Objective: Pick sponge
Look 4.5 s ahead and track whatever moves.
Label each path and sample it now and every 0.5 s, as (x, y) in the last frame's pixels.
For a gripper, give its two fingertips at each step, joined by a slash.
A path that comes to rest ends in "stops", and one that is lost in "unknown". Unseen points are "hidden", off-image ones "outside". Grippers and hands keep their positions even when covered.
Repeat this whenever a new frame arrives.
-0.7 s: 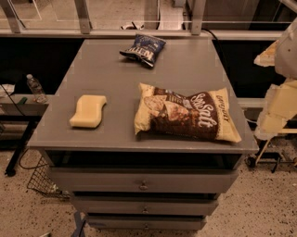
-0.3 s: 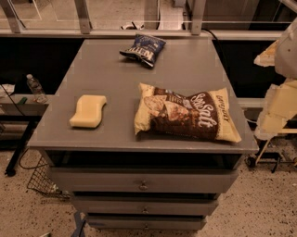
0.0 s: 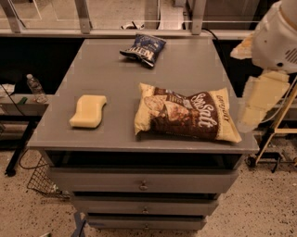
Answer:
yellow sponge: (88, 111) (88, 111) (88, 111) (88, 111) (88, 111) (88, 111) (88, 111) (88, 111) (87, 106) (85, 96)
robot gripper: (244, 130)/(232, 55) (184, 122)/(161, 50) (154, 117)/(124, 48) (140, 112)/(105, 48) (127, 102)/(85, 53) (117, 103)/(76, 66) (112, 113)/(75, 80) (108, 121)/(75, 92) (104, 116)/(78, 95) (100, 104)/(80, 88)

